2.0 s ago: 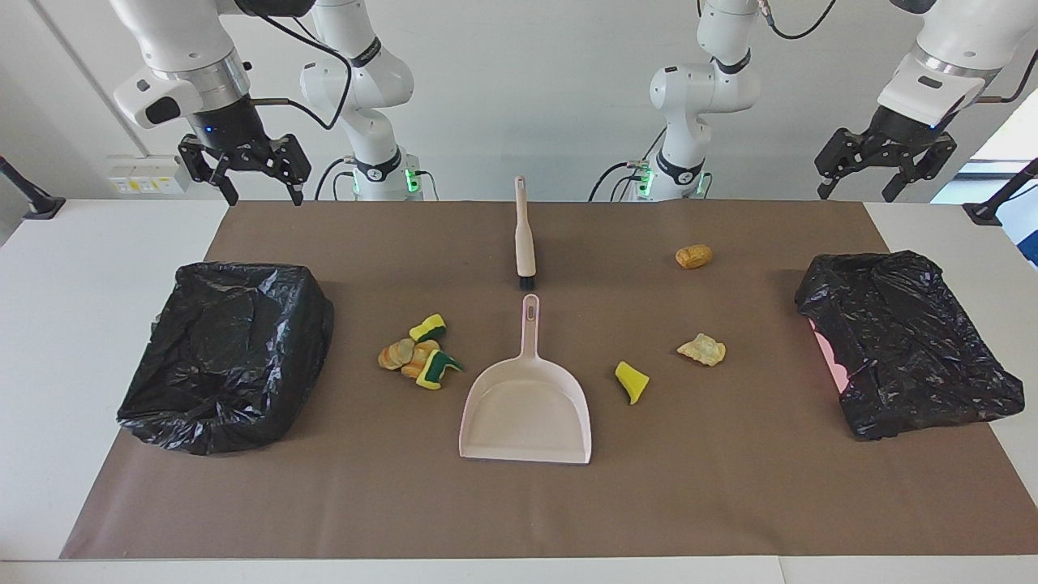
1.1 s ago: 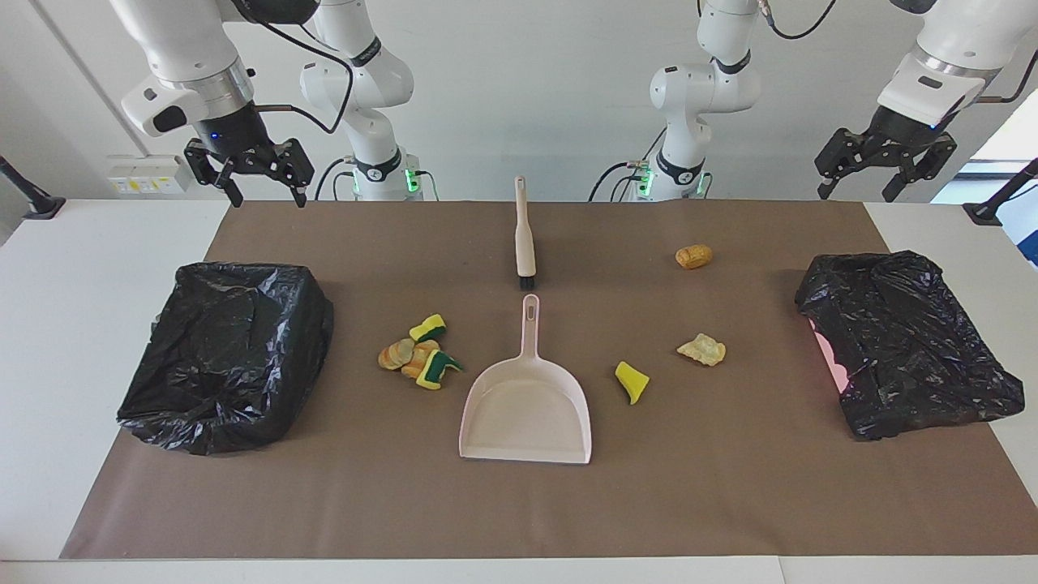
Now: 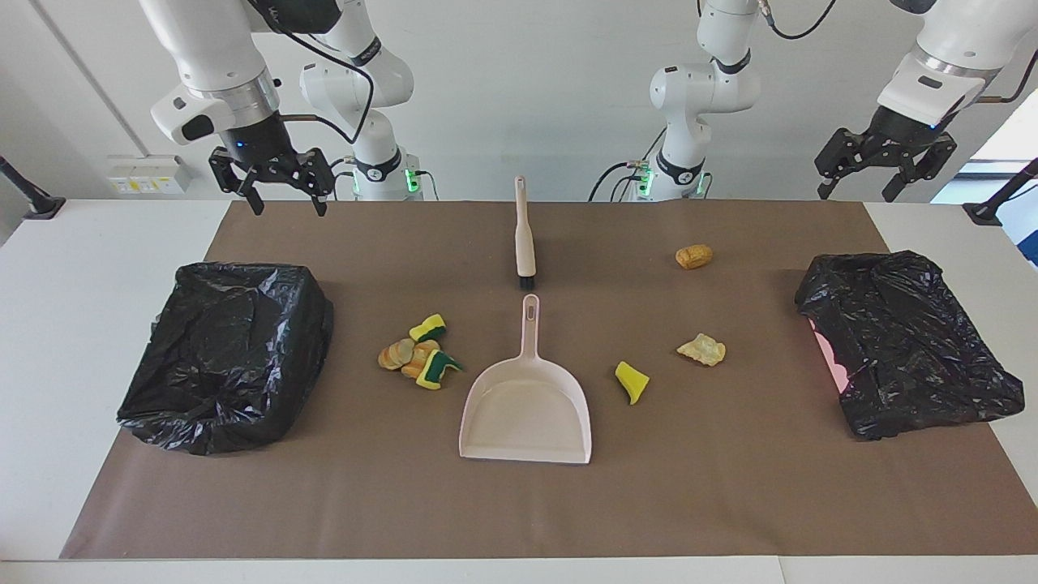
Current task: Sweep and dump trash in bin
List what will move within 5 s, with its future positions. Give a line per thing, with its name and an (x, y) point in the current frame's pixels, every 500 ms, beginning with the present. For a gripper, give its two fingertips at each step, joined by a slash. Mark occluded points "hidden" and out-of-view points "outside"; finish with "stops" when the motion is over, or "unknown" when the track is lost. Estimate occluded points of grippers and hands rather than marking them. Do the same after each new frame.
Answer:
pink dustpan: (525, 401) (525, 401) (525, 401) (525, 401) (523, 401) (515, 402) (491, 383) (457, 360) (442, 349) stops
robot's left gripper: (827, 195)/(887, 196) (827, 195)/(887, 196) (826, 195)/(887, 196) (819, 194)/(879, 197) (808, 193)/(869, 197) (760, 184)/(819, 192) (650, 183)/(700, 189) (564, 194)/(607, 198) (515, 205)/(553, 207) (512, 209)/(546, 211) (516, 212)/(533, 213)
robot's right gripper: (271, 214)/(329, 215) (359, 249)/(414, 252) (470, 302)/(519, 305) (505, 328)/(551, 327) (512, 333)/(541, 333) (510, 339)/(525, 338) (440, 298)/(456, 292) (392, 305)/(403, 293) (376, 316)/(385, 303) stops

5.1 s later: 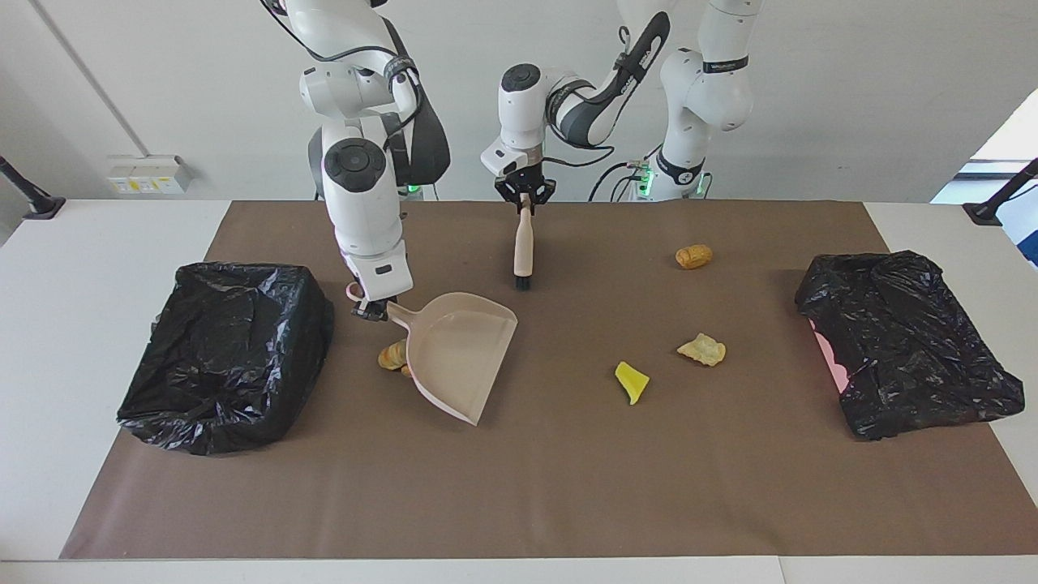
pink dustpan: (449, 347) (457, 346) (484, 338) (519, 336) (554, 343) stops
beige hand brush: (524, 237) (559, 237) (600, 229) (656, 219) (690, 208) (687, 237) (684, 267) (682, 292) (670, 299) (610, 309) (606, 314)
small brown bread roll: (694, 256) (694, 256) (694, 256) (694, 256) (694, 256) (687, 268) (682, 294) (675, 321) (654, 329) (566, 332) (550, 335)
pale bread wedge: (702, 349) (702, 349) (702, 349) (702, 349) (702, 349) (702, 349) (702, 349) (702, 349) (676, 360) (633, 372) (625, 370)
robot's left gripper: (518, 212)/(530, 213) (550, 208)/(561, 207) (612, 191)/(622, 186) (649, 187)/(657, 179) (663, 200)/(669, 192) (653, 232)/(658, 223) (652, 272)/(656, 263) (649, 282)/(655, 274) (644, 280)/(653, 276) (596, 272)/(607, 272) (584, 257)/(596, 259)
robot's right gripper: (383, 317)/(391, 304) (392, 317)/(399, 303) (443, 313)/(448, 300) (495, 322)/(500, 310) stops

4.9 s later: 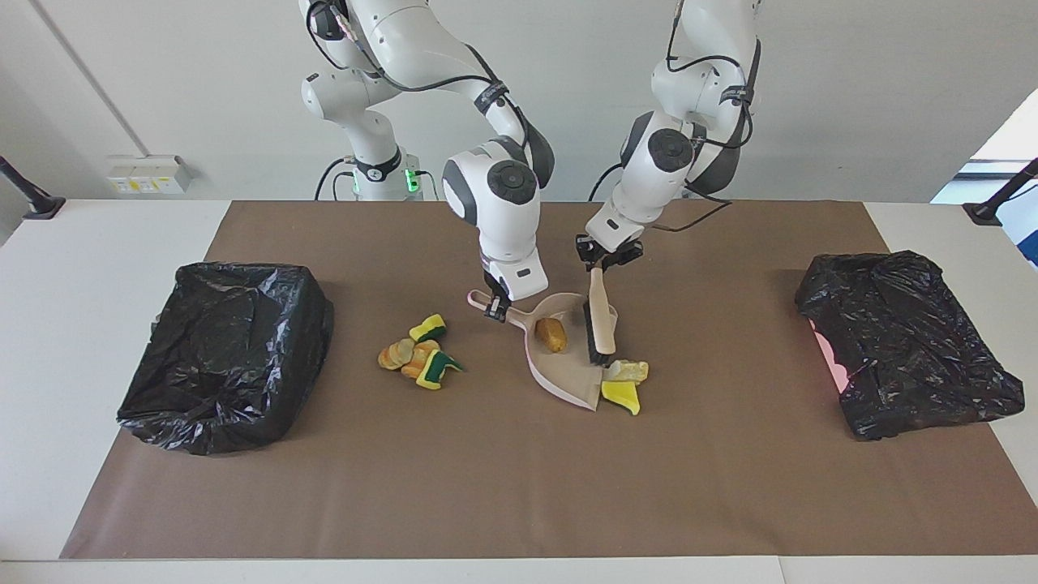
pink dustpan: (561, 344) (561, 344) (562, 344) (563, 344) (562, 344) (557, 346) (453, 329) (365, 316) (256, 297) (182, 280) (162, 272)
beige hand brush: (599, 310) (625, 323) (655, 359) (640, 368) (604, 348) (625, 343) (597, 311) (569, 267) (548, 231) (536, 211) (535, 211)
small brown bread roll: (550, 334) (550, 336) (551, 337) (551, 338) (551, 338) (545, 340) (438, 318) (350, 303) (252, 289) (219, 291) (250, 303)
pale bread wedge: (626, 371) (624, 365) (624, 362) (604, 353) (579, 343) (577, 350) (476, 335) (389, 322) (287, 308) (252, 302) (279, 305)
yellow sponge wedge: (621, 396) (621, 396) (621, 396) (595, 386) (557, 373) (551, 374) (434, 358) (339, 344) (234, 325) (193, 314) (223, 313)
robot's left gripper: (581, 262)/(592, 264) (623, 278)/(635, 280) (680, 340)/(693, 343) (645, 326)/(657, 330) (613, 304)/(624, 309) (636, 296)/(648, 299) (587, 271)/(598, 272) (541, 206)/(552, 206) (526, 184)/(536, 183) (527, 190)/(538, 189) (523, 195)/(557, 194)
robot's right gripper: (500, 320)/(505, 308) (500, 320)/(506, 308) (501, 320)/(507, 308) (502, 319)/(507, 308) (502, 319)/(507, 308) (478, 317)/(485, 306) (370, 284)/(380, 272) (215, 259)/(230, 248) (114, 240)/(128, 228) (84, 251)/(92, 236) (71, 242)/(73, 226)

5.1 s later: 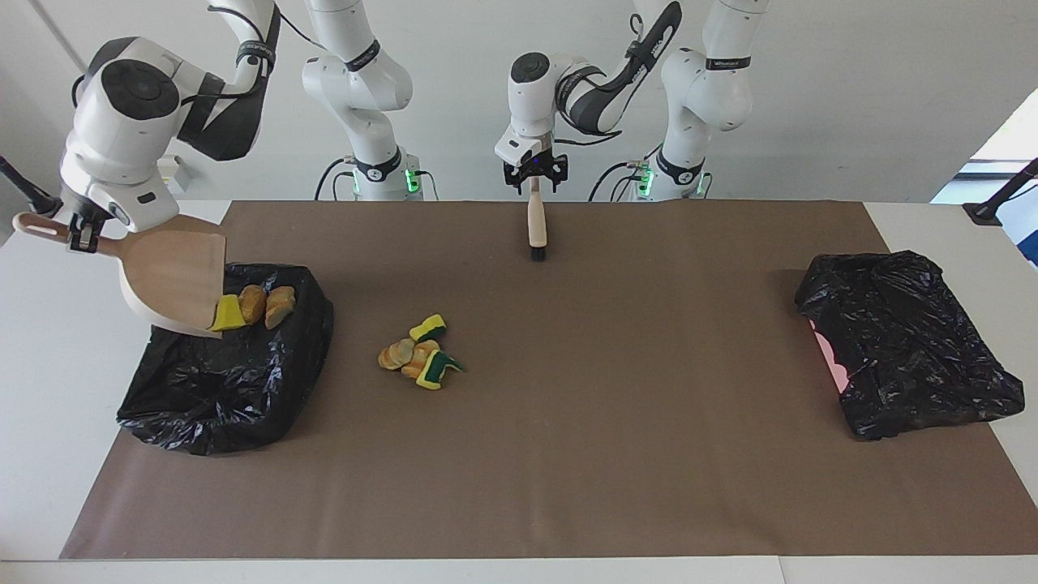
pink dustpan: (159, 271) (241, 224) (379, 257) (469, 289) (516, 333) (539, 368) (556, 385) stops
yellow sponge wedge: (227, 313) (254, 311) stops
robot's left gripper: (528, 200)/(567, 199) (597, 222)/(645, 226) (703, 198)/(761, 205) (758, 178)/(821, 187) (798, 178)/(861, 188) (808, 172)/(870, 181) (809, 171)/(871, 179) (814, 176)/(875, 181) (812, 185)/(876, 191) (703, 247)/(762, 256) (564, 295)/(613, 301)
robot's right gripper: (72, 224)/(75, 208) (171, 191)/(177, 176) (301, 213)/(311, 202) (424, 221)/(439, 214) (516, 268)/(532, 268) (546, 312)/(561, 312) (547, 322)/(562, 321) (523, 288)/(568, 289) (522, 193)/(567, 192) (518, 178)/(556, 177) (518, 180)/(554, 179)

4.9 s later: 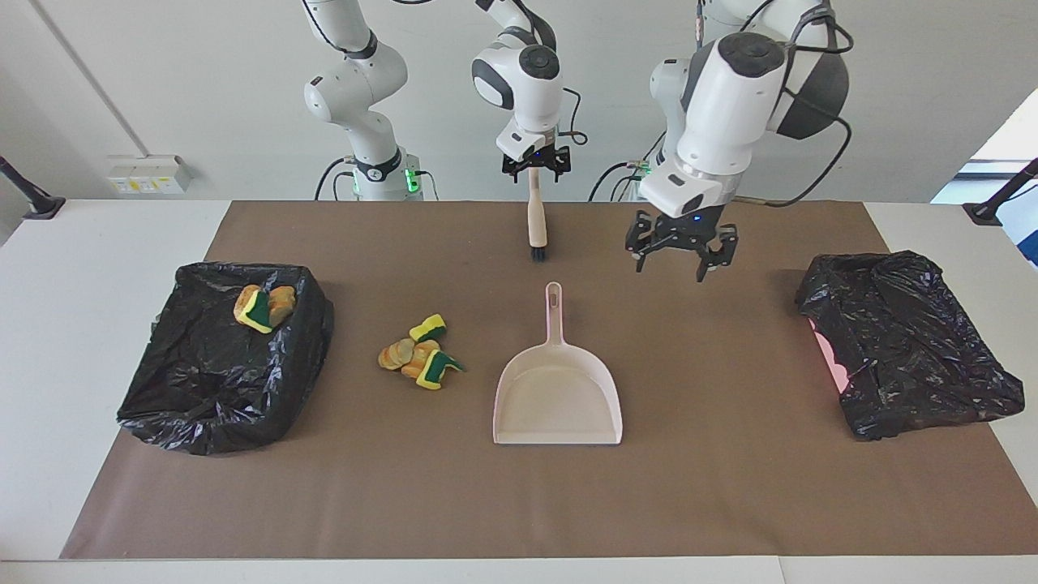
pink dustpan: (556, 386) (556, 386) (556, 386) (556, 386) (556, 386) (552, 387) (560, 384) (564, 376) (543, 347) (540, 339) (537, 331)
beige hand brush: (535, 211) (535, 211) (535, 211) (530, 212) (484, 227) (418, 259) (370, 313) (364, 336) (365, 337) (372, 336) (448, 323)
yellow-green sponge piece: (428, 329) (428, 329) (428, 329) (428, 329) (428, 329) (428, 329) (428, 329) (428, 329) (428, 329) (428, 329) (476, 314)
yellow-green sponge piece: (436, 370) (436, 370) (436, 370) (436, 370) (436, 370) (436, 370) (436, 370) (436, 370) (436, 370) (436, 370) (489, 377)
round bread piece: (396, 354) (396, 354) (396, 354) (396, 354) (396, 354) (396, 354) (397, 354) (397, 354) (397, 354) (400, 354) (468, 334)
crusty bread chunk: (418, 360) (418, 360) (418, 360) (418, 360) (418, 360) (418, 360) (418, 360) (418, 360) (418, 360) (418, 360) (480, 356)
robot's left gripper: (600, 284)/(652, 291) (531, 304)/(576, 310) (536, 310)/(579, 316) (541, 316)/(569, 320) (543, 317)/(566, 320) (547, 318)/(562, 320) (578, 317)/(594, 321) (604, 302)/(615, 312) (600, 297)/(609, 309) (601, 300)/(608, 312) (595, 294)/(601, 306)
robot's right gripper: (518, 181)/(555, 180) (517, 179)/(552, 177) (523, 181)/(546, 180) (529, 183)/(538, 182) (479, 185)/(490, 184) (396, 224)/(408, 224) (345, 273)/(358, 273) (356, 293)/(368, 293) (358, 291)/(370, 291) (398, 286)/(410, 285) (466, 275)/(477, 274)

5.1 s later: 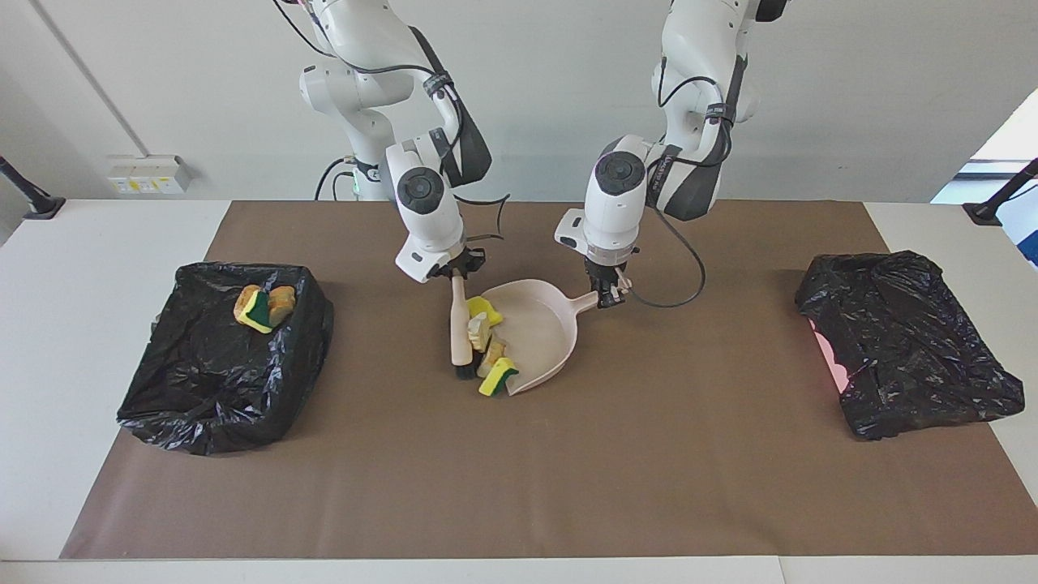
pink dustpan: (537, 329) (535, 328) (538, 328) (564, 332) (596, 330) (845, 297) (970, 283) (1000, 291) (1009, 282) (906, 290) (785, 329)
beige hand brush: (461, 321) (511, 305) (501, 279) (502, 239) (514, 231) stops
yellow-green sponge piece: (483, 311) (531, 300) (523, 300) (545, 308) (577, 305) (803, 271) (915, 266) (896, 284) (905, 287) hidden (905, 287)
yellow-green sponge piece: (498, 378) (545, 355) (545, 355) (569, 365) (602, 365) (878, 331) (1001, 316) (959, 338) (952, 350) stops
round bread piece: (478, 331) (554, 323) (561, 322) (591, 328) (624, 327) (877, 283) (1004, 266) (921, 295) (848, 282) hidden (856, 276)
crusty bread chunk: (490, 355) (537, 334) (538, 335) (564, 341) (596, 340) (850, 305) (969, 291) (916, 324) (911, 326) hidden (911, 326)
robot's left gripper: (595, 293)/(600, 305) (595, 294)/(600, 306) (608, 300)/(614, 312) (655, 304)/(661, 317) (761, 290)/(769, 304) (943, 248)/(959, 261) outside outside outside (980, 215)/(999, 225) (808, 257)/(826, 265)
robot's right gripper: (475, 273)/(486, 271) (494, 256)/(505, 254) (483, 209)/(495, 208) (513, 186)/(524, 186) (510, 194)/(521, 194) (512, 197)/(522, 197) (506, 205)/(541, 203) (485, 237)/(528, 238) (421, 255)/(468, 262) (343, 221)/(396, 230) (266, 180)/(323, 191)

